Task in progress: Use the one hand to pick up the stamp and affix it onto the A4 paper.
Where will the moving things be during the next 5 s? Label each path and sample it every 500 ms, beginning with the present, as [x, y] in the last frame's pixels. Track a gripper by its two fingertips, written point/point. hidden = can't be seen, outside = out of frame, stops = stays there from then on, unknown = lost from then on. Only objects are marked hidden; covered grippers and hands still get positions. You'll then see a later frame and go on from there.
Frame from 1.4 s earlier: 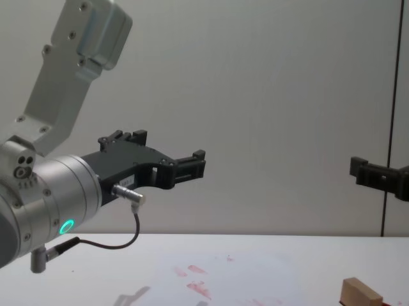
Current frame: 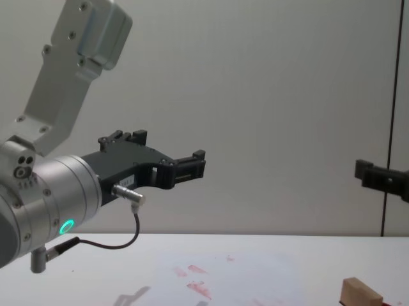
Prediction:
wooden block stamp: [361, 298] [361, 298] [361, 298] [361, 298] [361, 298] [361, 298] [365, 298] [369, 298] [361, 275] [314, 229] [262, 241]
robot's right gripper: [357, 170]/outside [376, 205]/outside [364, 243]/outside [352, 275]/[402, 258] [339, 290]/[389, 274] [337, 301]/[387, 284] [343, 302]/[379, 290] [356, 300]/[369, 295] [351, 283]/[363, 279] [302, 220]/[314, 217] [250, 241]/[261, 237]

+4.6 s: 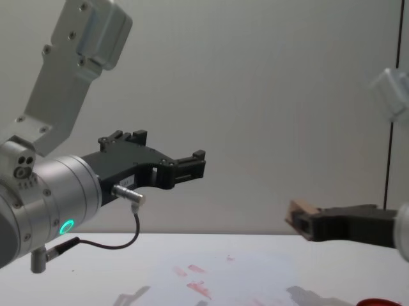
wooden block stamp: [302, 219] [252, 247] [243, 281] [247, 289] [250, 298] [245, 263] [269, 207] [346, 221] [383, 236] [391, 263] [382, 278]
robot's right gripper: [292, 219]/[303, 216] [242, 250]/[253, 246] [235, 285]/[245, 279] [240, 304]/[251, 297] outside [235, 277]/[246, 272] [262, 208]/[273, 206] [335, 222]/[347, 220] [372, 238]/[384, 234] [379, 265]/[391, 261] [369, 280]/[381, 276]

